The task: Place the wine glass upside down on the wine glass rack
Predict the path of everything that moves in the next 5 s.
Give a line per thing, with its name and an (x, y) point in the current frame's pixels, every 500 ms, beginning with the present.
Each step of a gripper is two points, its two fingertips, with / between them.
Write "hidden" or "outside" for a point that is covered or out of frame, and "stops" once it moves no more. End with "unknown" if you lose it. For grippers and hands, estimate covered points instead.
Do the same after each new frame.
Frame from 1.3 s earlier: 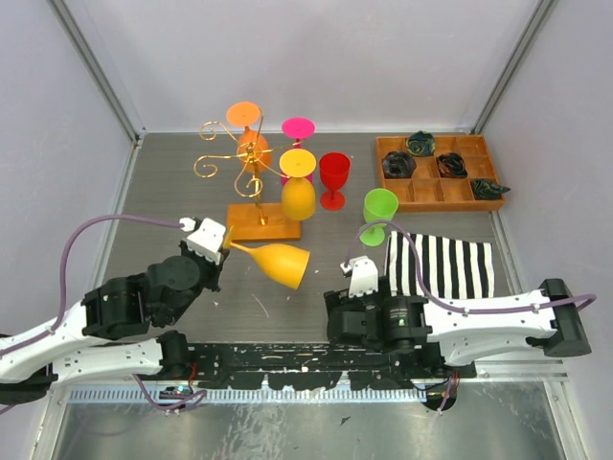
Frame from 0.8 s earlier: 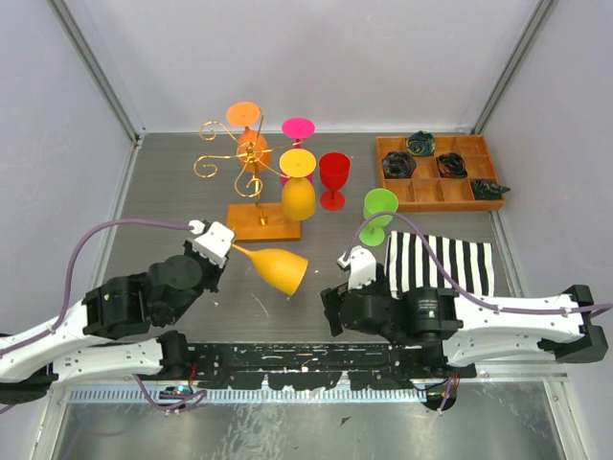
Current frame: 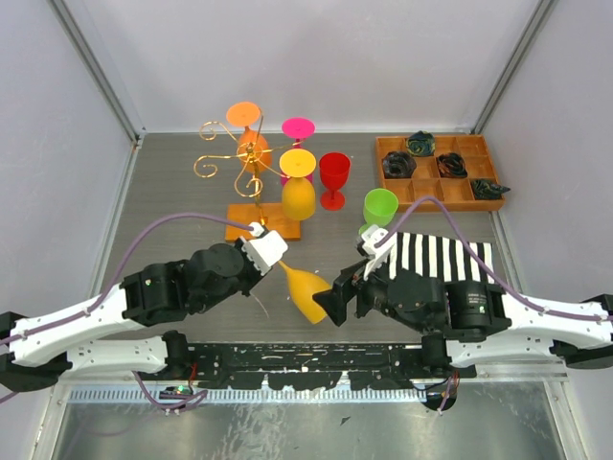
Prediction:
yellow wine glass: (303, 288) (308, 294) (314, 299) (318, 303) (316, 304) (315, 305) (318, 304) (321, 302) (319, 297) (316, 284) (315, 277)
robot's left gripper: (268, 259)/(268, 259) (275, 263)/(275, 263) (280, 267)/(280, 267) (281, 265)/(281, 265) (280, 266)/(280, 266) (275, 258)/(281, 267) (261, 244)/(275, 260) (231, 201)/(251, 215) (219, 155)/(242, 164) (247, 144)/(263, 150) (246, 142)/(257, 145)
robot's right gripper: (313, 295)/(340, 272) (296, 279)/(319, 261) (292, 280)/(308, 267) (290, 287)/(301, 278) (291, 280)/(294, 278) (291, 279)/(292, 277) (300, 274)/(303, 272) (303, 275)/(306, 274) (304, 272)/(306, 271) (302, 259)/(304, 257) (303, 256)/(305, 254)

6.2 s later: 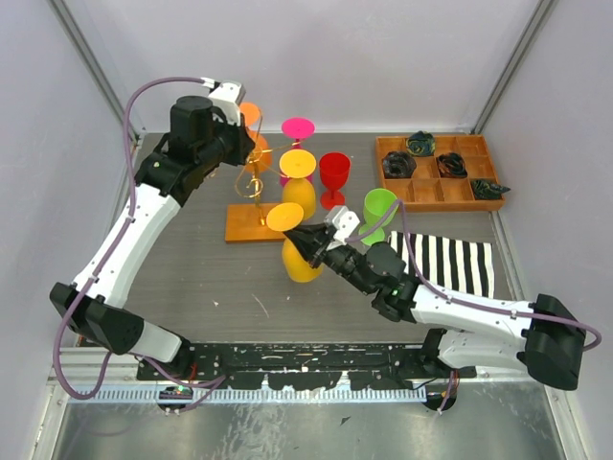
yellow wine glass: (296, 244) (287, 226) (281, 214) (274, 204) (267, 200) (260, 202) (254, 206) (253, 210) (260, 212) (263, 208) (260, 203)
robot's right gripper: (286, 228)/(288, 225) (277, 201)/(280, 199) (274, 193)/(277, 191) (266, 188)/(269, 185) (258, 182)/(261, 180) (249, 187)/(252, 185) (243, 192)/(245, 190) (242, 196)/(244, 194) (250, 199)/(252, 196) (255, 193)/(258, 190) (254, 198)/(263, 188)

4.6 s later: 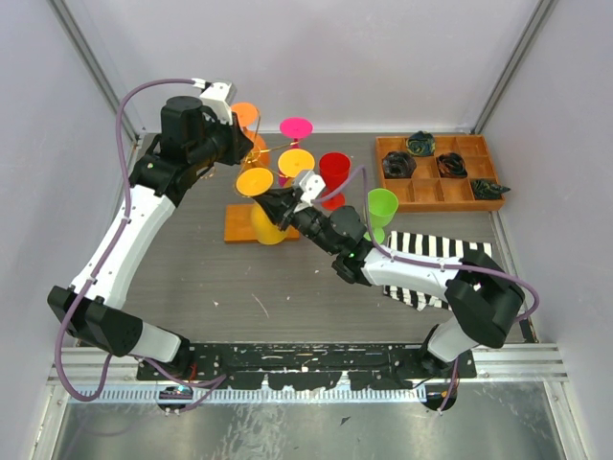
robot's left gripper: (249, 143)/(249, 143) (249, 143)/(249, 143) (249, 143)/(249, 143) (245, 143)/(252, 144) (237, 136)/(251, 139) (220, 129)/(242, 133) (180, 195)/(209, 201) (176, 229)/(204, 232) (178, 237)/(206, 241) stops
robot's right gripper: (255, 193)/(259, 189) (255, 199)/(264, 189) (272, 221)/(283, 207) (309, 250)/(321, 236) (320, 270)/(333, 258) (332, 266)/(350, 257) (356, 243)/(377, 242) (362, 239)/(382, 240) (358, 229)/(377, 229) (361, 229)/(379, 229) (367, 225)/(372, 225)

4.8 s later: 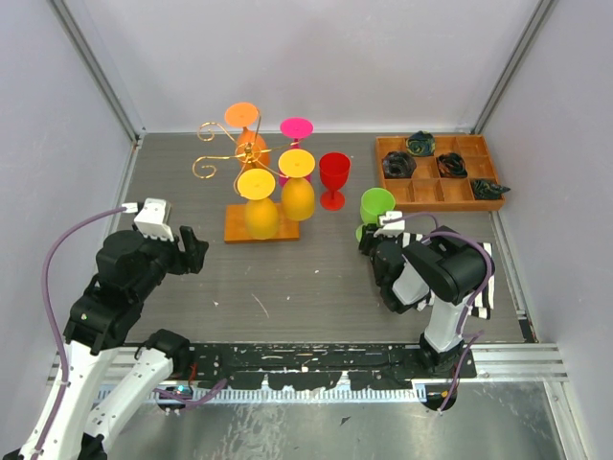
green wine glass: (375, 213) (380, 211) (385, 210) (390, 210) (390, 228) (391, 229) (394, 224) (399, 223) (402, 222) (403, 225) (395, 232)
robot's left gripper: (179, 238)/(206, 242) (180, 238)/(207, 242) (178, 240)/(205, 243) (172, 242)/(202, 245) (187, 246)/(212, 252) (218, 229)/(234, 232) (297, 246)/(317, 258) (315, 226)/(334, 232) (340, 234)/(355, 239) (354, 236)/(356, 237) (352, 232)/(352, 232)
robot's right gripper: (365, 225)/(374, 225) (368, 224)/(371, 224) (369, 225)/(373, 225) (372, 223)/(375, 222) (368, 243)/(371, 241) (365, 242)/(367, 239) (366, 236)/(368, 233) (370, 233)/(373, 230) (370, 232)/(373, 229) (369, 231)/(371, 229) (365, 236)/(371, 228)

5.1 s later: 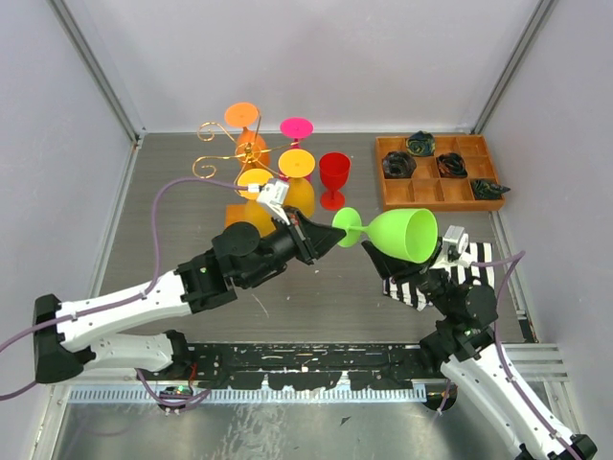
green wine glass: (392, 234) (343, 228) (303, 251) (314, 264) (331, 277) (341, 282) stops
robot's left gripper: (343, 230)/(343, 230) (294, 217)/(294, 217) (254, 222)/(254, 222) (275, 229)/(275, 229) (307, 238)/(307, 238) (320, 241)/(320, 241) (324, 246)/(324, 246) (321, 244)/(321, 244) (320, 243)/(320, 243) stops
robot's right gripper: (363, 239)/(371, 229) (365, 236)/(375, 229) (370, 238)/(384, 235) (354, 246)/(365, 237) (340, 261)/(348, 250) (325, 266)/(331, 257) (319, 263)/(323, 259) (320, 259)/(323, 256) stops

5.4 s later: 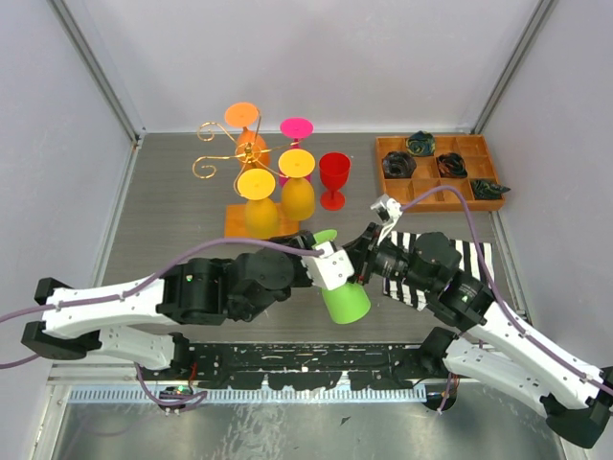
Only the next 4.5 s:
green wine glass: (341, 280) (334, 282) (337, 285) (339, 287) (341, 288) (342, 289) stops
gold rack with wooden base: (253, 188) (253, 188) (253, 188) (253, 188) (253, 188) (253, 188) (253, 188) (252, 188) (245, 192) (239, 196)
second yellow wine glass: (298, 185) (298, 185) (298, 185) (298, 185) (298, 185) (298, 185) (298, 185) (297, 184) (292, 177) (285, 170)
pink wine glass: (297, 152) (297, 152) (297, 152) (297, 152) (297, 152) (297, 152) (297, 152) (295, 152) (280, 146) (262, 143)
orange wine glass: (249, 138) (249, 138) (249, 138) (249, 138) (249, 138) (249, 138) (249, 138) (247, 139) (231, 144) (217, 149)
robot's left gripper: (306, 231)/(314, 247) (280, 215)/(294, 236) (224, 141)/(253, 159) (232, 143)/(257, 155) (235, 141)/(255, 148) (241, 141)/(253, 145) (245, 144)/(250, 146) (246, 144)/(248, 145) (235, 146)/(236, 146) (219, 133)/(219, 133)
robot's right gripper: (322, 257)/(325, 254) (327, 260)/(330, 257) (330, 261)/(332, 259) (333, 264)/(335, 262) (334, 266)/(336, 264) (336, 267)/(339, 264) stops

